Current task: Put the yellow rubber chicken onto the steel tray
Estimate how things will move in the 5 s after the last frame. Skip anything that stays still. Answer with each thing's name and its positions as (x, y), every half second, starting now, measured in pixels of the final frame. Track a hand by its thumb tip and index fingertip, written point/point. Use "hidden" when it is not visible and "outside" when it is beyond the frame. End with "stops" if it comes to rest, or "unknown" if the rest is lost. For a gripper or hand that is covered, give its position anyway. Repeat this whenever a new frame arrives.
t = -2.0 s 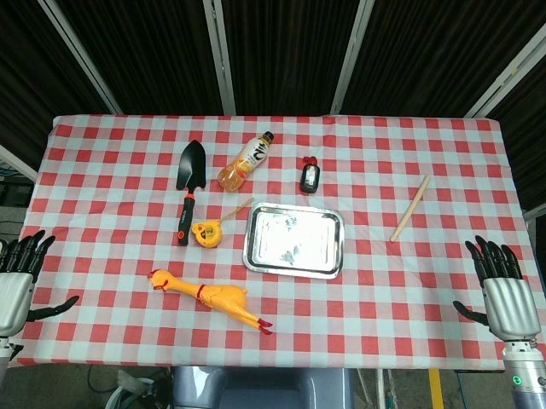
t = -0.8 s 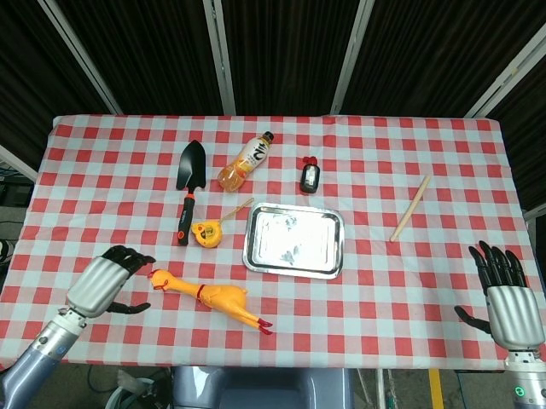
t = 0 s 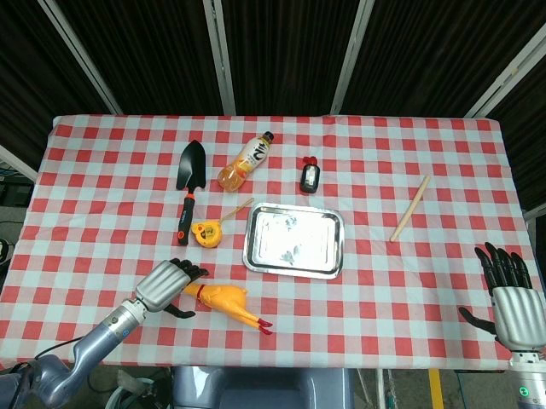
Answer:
yellow rubber chicken: (213, 297) (213, 297) (213, 297) (212, 286) (227, 259) (253, 254) (263, 250) (265, 243) (276, 241) (289, 243) (293, 245)
left hand: (195, 314)/(207, 273) (204, 313)/(215, 274) (210, 305)/(215, 283) (210, 293)/(215, 272) (225, 266)/(232, 242) (251, 262)/(259, 238) (263, 259)/(272, 234) (267, 253)/(275, 227) (278, 250)/(287, 224) (292, 252)/(300, 226) (295, 255)/(305, 228)
right hand: (459, 308)/(476, 249) (462, 310)/(479, 251) (462, 309)/(479, 250) (447, 309)/(463, 246) (410, 310)/(416, 236) (375, 297)/(375, 218) (360, 281)/(362, 212) (348, 280)/(349, 213) (336, 284)/(335, 215) (328, 274)/(328, 209) (324, 275)/(322, 218)

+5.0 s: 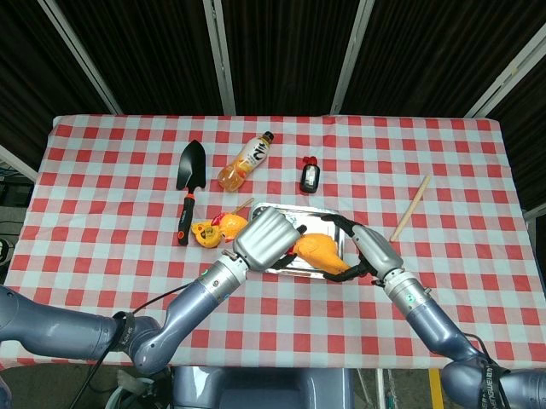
yellow rubber chicken: (293, 245) (293, 246) (293, 246) (293, 247) (293, 244) (299, 245) (305, 246) (303, 247) (303, 249) (296, 250) (282, 244)
left hand: (295, 255)/(305, 228) (295, 258)/(304, 231) (294, 259)/(303, 233) (294, 261)/(304, 236) (294, 254)/(304, 228) (299, 254)/(309, 228) (306, 256)/(317, 232) (305, 259)/(315, 233) (305, 262)/(315, 237) (299, 261)/(308, 237) (284, 252)/(288, 230)
right hand: (324, 275)/(322, 218) (322, 270)/(319, 230) (322, 267)/(321, 234) (324, 267)/(323, 234) (332, 273)/(328, 225) (335, 269)/(328, 225) (332, 267)/(324, 233) (330, 262)/(322, 234) (331, 267)/(326, 237) (341, 277)/(338, 225) (365, 278)/(365, 214)

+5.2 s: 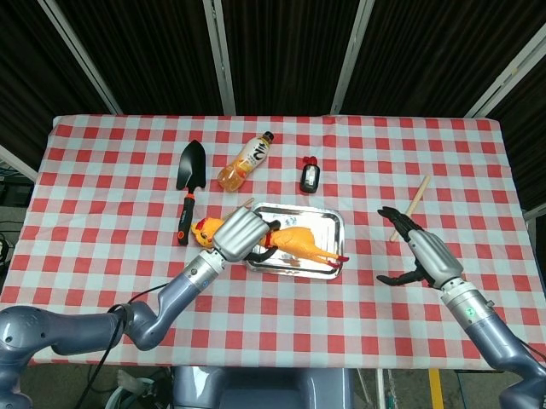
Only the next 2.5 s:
yellow rubber chicken: (275, 240) (298, 245) (300, 243) (298, 239) stops
left hand: (276, 247)/(278, 226) (297, 251)/(296, 230) (298, 250)/(297, 228) (296, 251)/(299, 218) (263, 250)/(268, 198) (215, 246)/(214, 191)
right hand: (377, 277)/(379, 211) (383, 277)/(387, 210) (386, 274)/(392, 207) (390, 270)/(396, 203) (403, 265)/(415, 198) (420, 260)/(438, 195)

